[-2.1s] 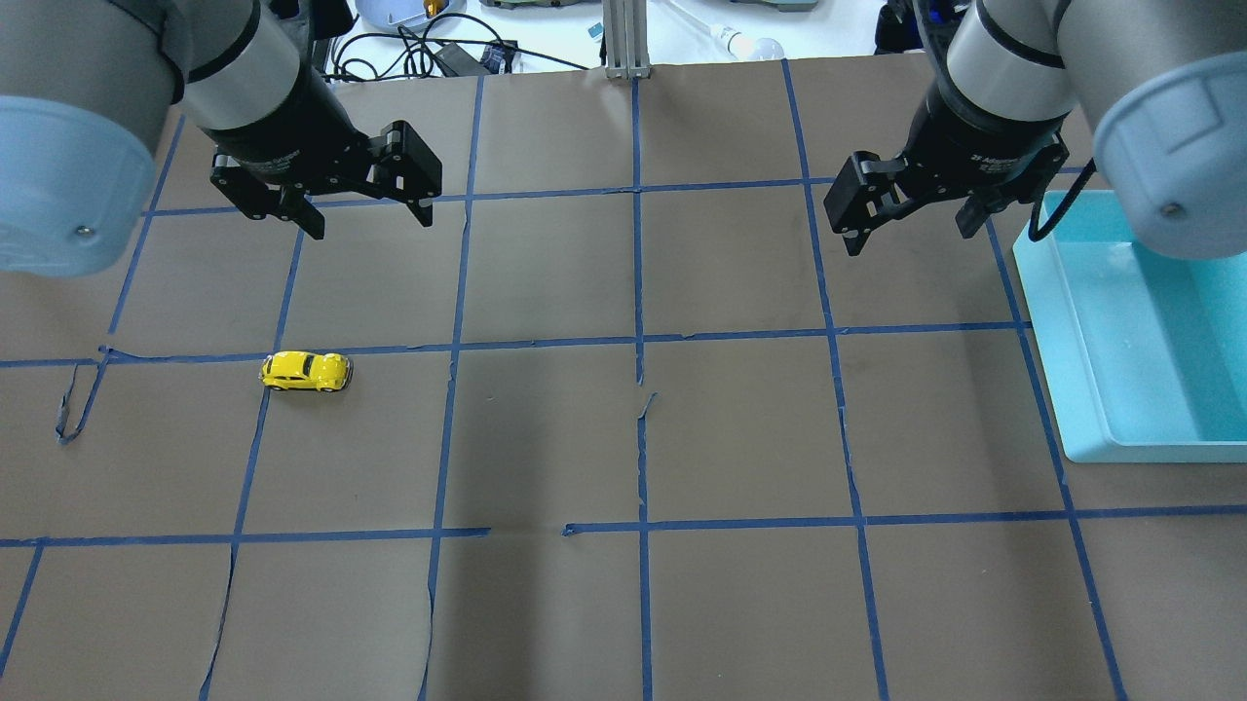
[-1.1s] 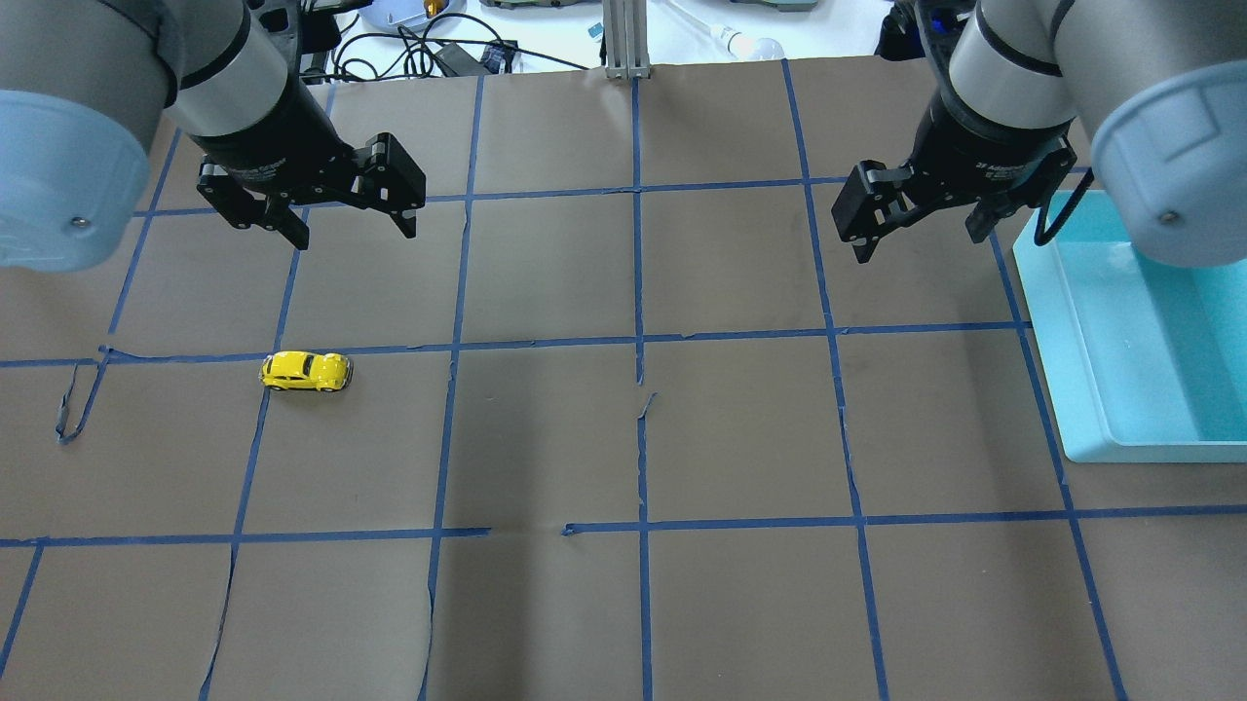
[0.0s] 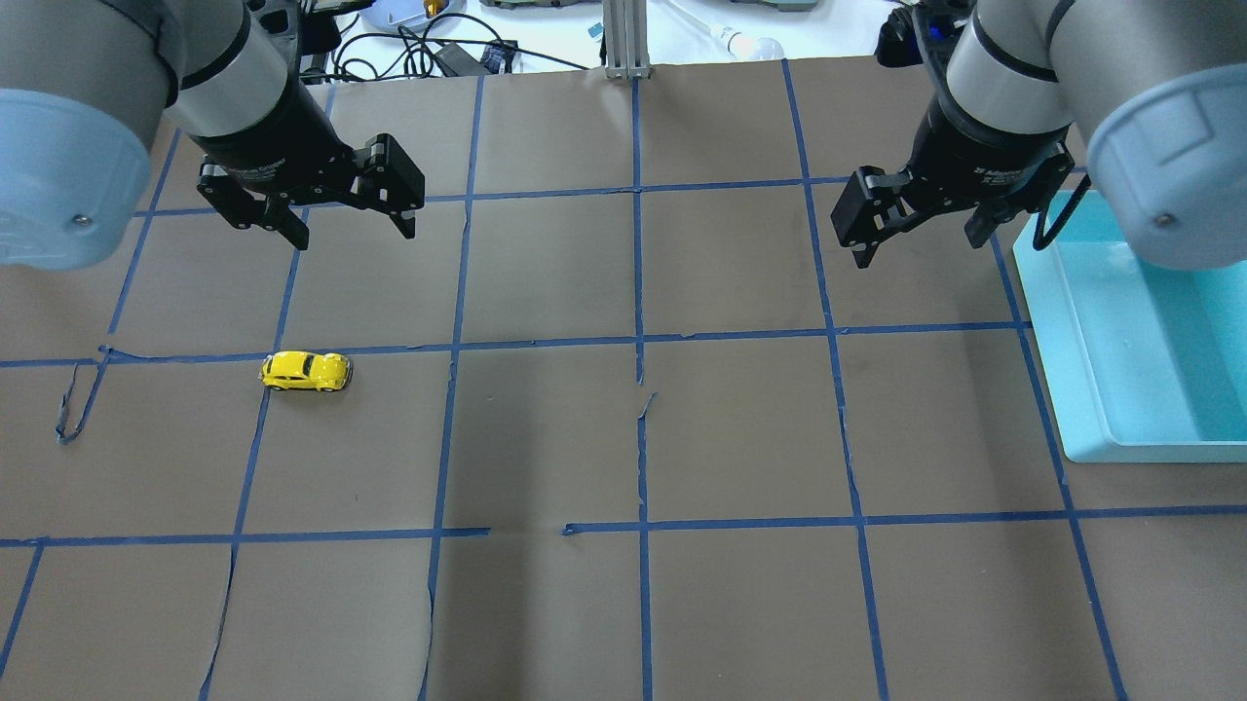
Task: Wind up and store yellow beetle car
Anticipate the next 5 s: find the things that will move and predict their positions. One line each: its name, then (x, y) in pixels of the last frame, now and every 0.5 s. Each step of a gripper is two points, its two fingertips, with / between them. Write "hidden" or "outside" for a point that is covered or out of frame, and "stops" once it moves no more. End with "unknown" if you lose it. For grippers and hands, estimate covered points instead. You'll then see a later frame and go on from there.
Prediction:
robot's left gripper: (312, 242)/(409, 230) (312, 242)/(409, 230) (313, 242)/(409, 230) (312, 242)/(409, 230) (315, 242)/(410, 234) (331, 284)/(403, 306) (306, 301)/(328, 355) (299, 297)/(280, 360) (302, 318)/(283, 378) (300, 327)/(286, 384) (307, 337)/(293, 390)

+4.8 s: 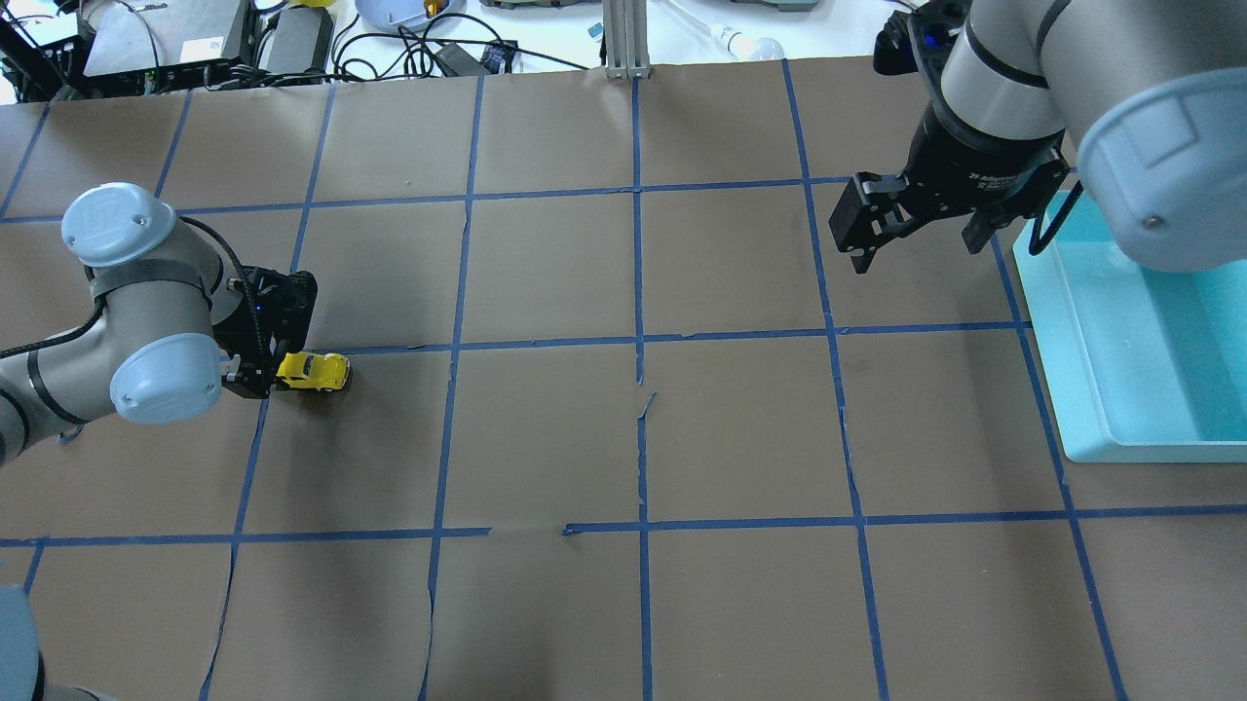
yellow beetle toy car: (306, 370) (306, 370) (306, 370) (306, 367) (304, 366) (302, 366) (293, 364) (279, 366) (266, 368) (252, 370) (235, 372)
robot's left gripper: (305, 333)/(291, 388) (307, 341)/(295, 387) (306, 344)/(296, 382) (305, 349)/(298, 376) (305, 349)/(298, 375) (301, 348)/(294, 374) (294, 347)/(287, 373) (279, 348)/(273, 374) (266, 349)/(260, 375) (253, 354)/(245, 380) (236, 358)/(229, 384)
robot's right gripper: (871, 264)/(978, 245) (879, 264)/(988, 245) (876, 263)/(984, 244) (877, 247)/(985, 229) (875, 248)/(983, 231) (867, 247)/(974, 234) stops

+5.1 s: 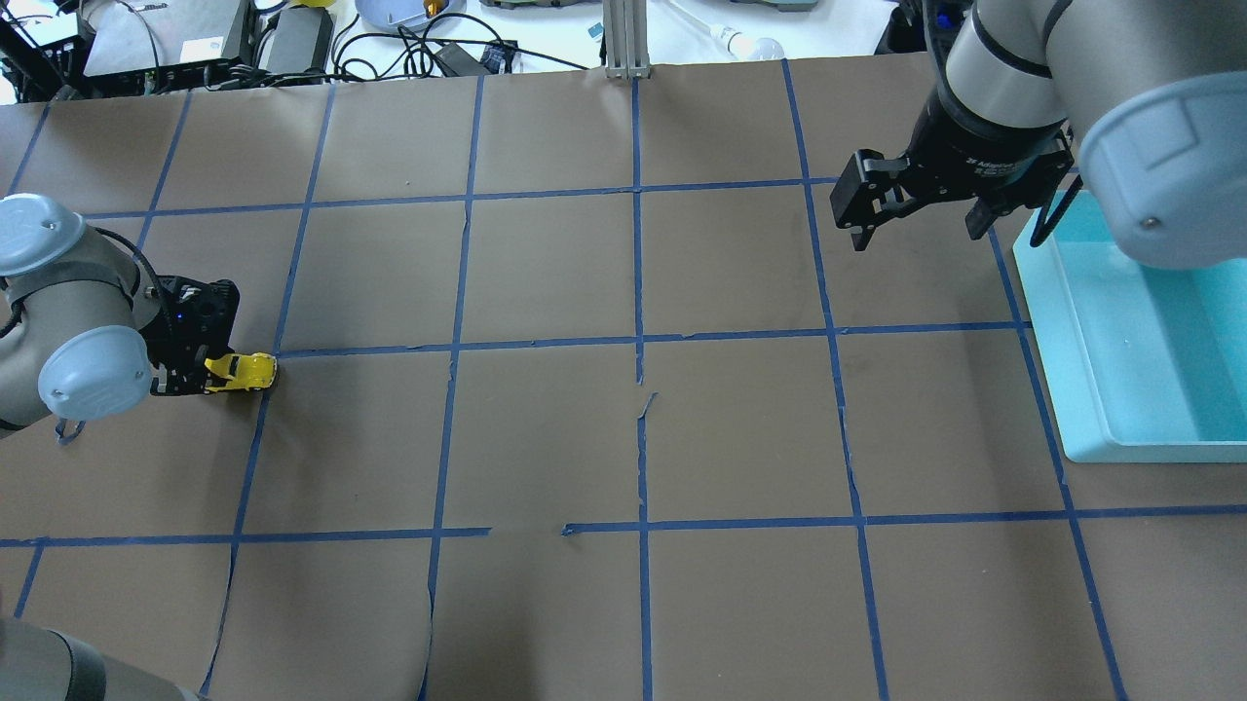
yellow beetle toy car: (232, 372) (229, 372) (222, 373) (252, 372) (383, 366) (515, 360) (643, 353) (770, 347) (857, 343) stops
robot's left gripper: (235, 357)/(228, 383) (231, 356)/(224, 382) (223, 357)/(215, 383) (220, 360)/(212, 389) (217, 337)/(200, 398) (217, 336)/(202, 398) (241, 327)/(240, 388) (294, 265)/(321, 322) (350, 218)/(424, 254) (308, 221)/(404, 236) (264, 232)/(366, 234)
robot's right gripper: (866, 241)/(974, 231) (867, 240)/(975, 230) (868, 240)/(976, 230) (868, 240)/(977, 230) (869, 240)/(977, 230) (869, 241)/(977, 230) (869, 241)/(978, 230) (878, 248)/(985, 232) (932, 250)/(1023, 211) (944, 286)/(991, 223) (923, 327)/(938, 258)

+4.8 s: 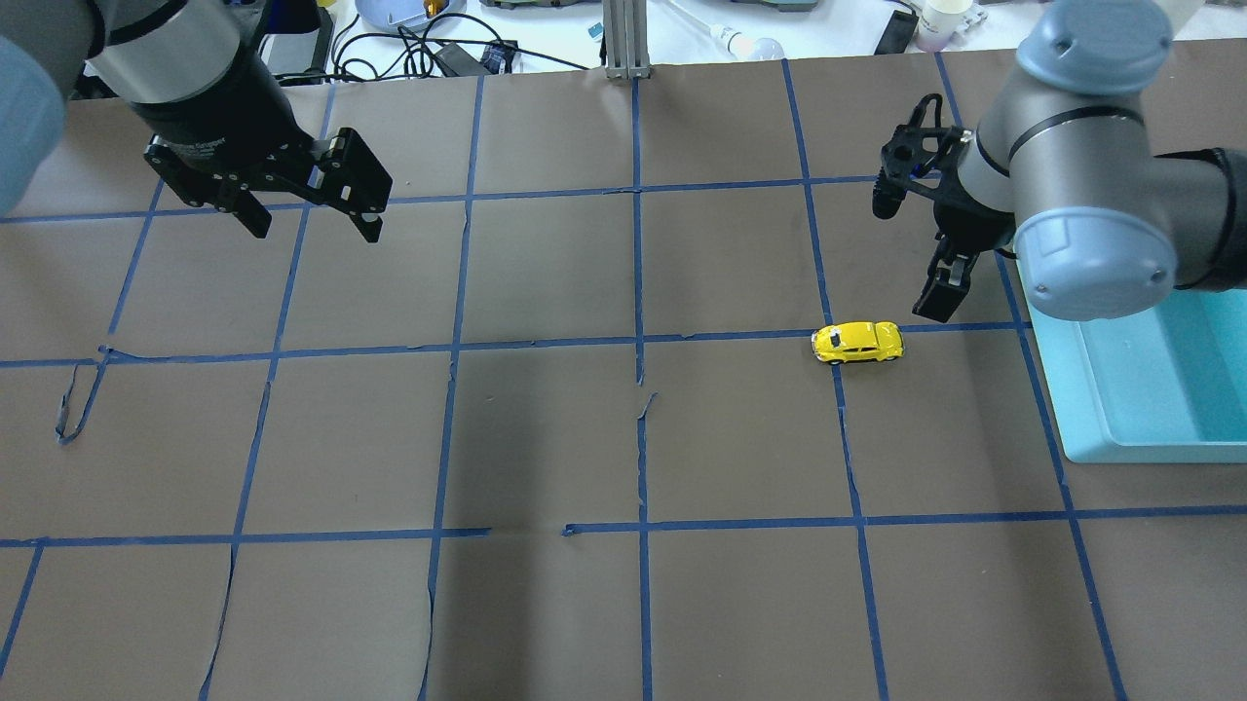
yellow beetle toy car: (857, 343) (857, 343) (857, 343) (857, 343) (868, 324) (880, 305) (911, 275) (1001, 227) (1132, 234) (1174, 307) (1158, 325)
robot's right gripper: (931, 311)/(955, 242) (909, 340)/(913, 273) (878, 344)/(873, 279) (866, 351)/(861, 289) (864, 353)/(859, 308) (880, 330)/(877, 298) (941, 277)/(939, 242) (1088, 221)/(1082, 184) (1193, 257)/(1181, 222) (1202, 329)/(1193, 296) (1185, 345)/(1176, 314)

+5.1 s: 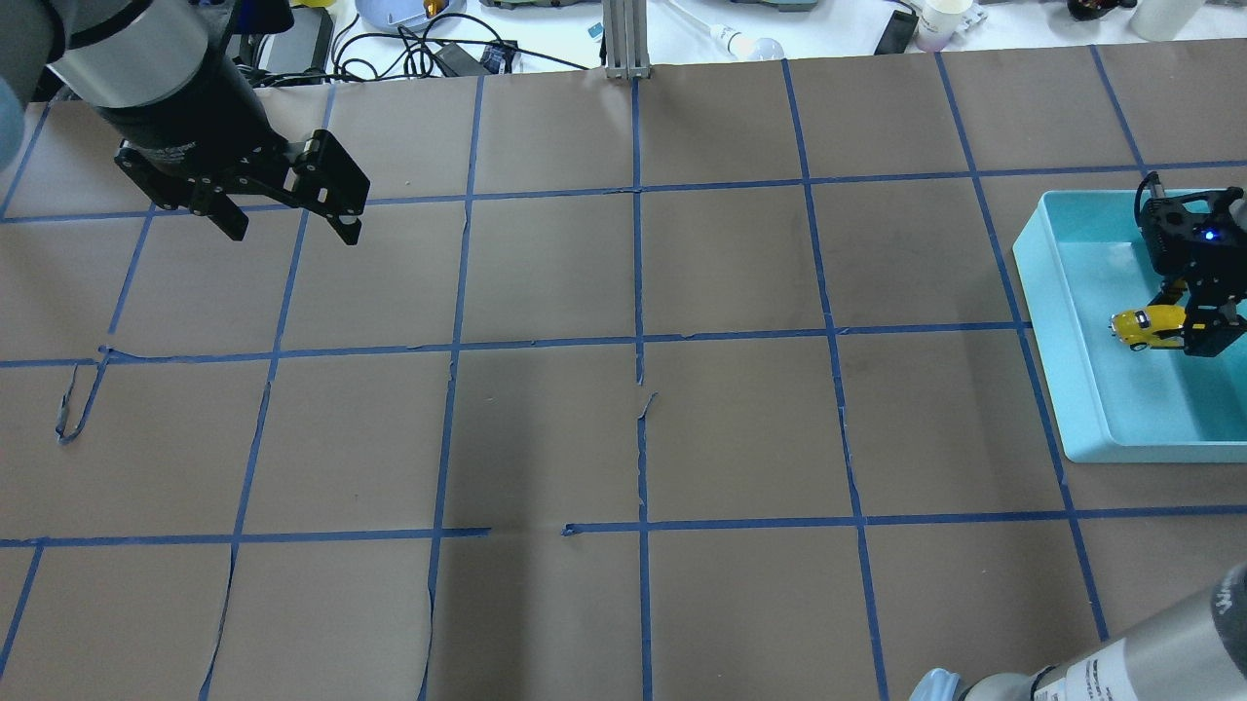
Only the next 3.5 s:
yellow beetle toy car: (1155, 327) (1128, 327) (1118, 327) stops
robot's right gripper: (1182, 345)/(1174, 314) (1157, 339)/(1148, 307) (1169, 333)/(1159, 276) (1217, 311)/outside (1210, 249)/outside (1057, 220)/(1170, 221) (916, 244)/(1028, 251) (890, 255)/(1001, 263)

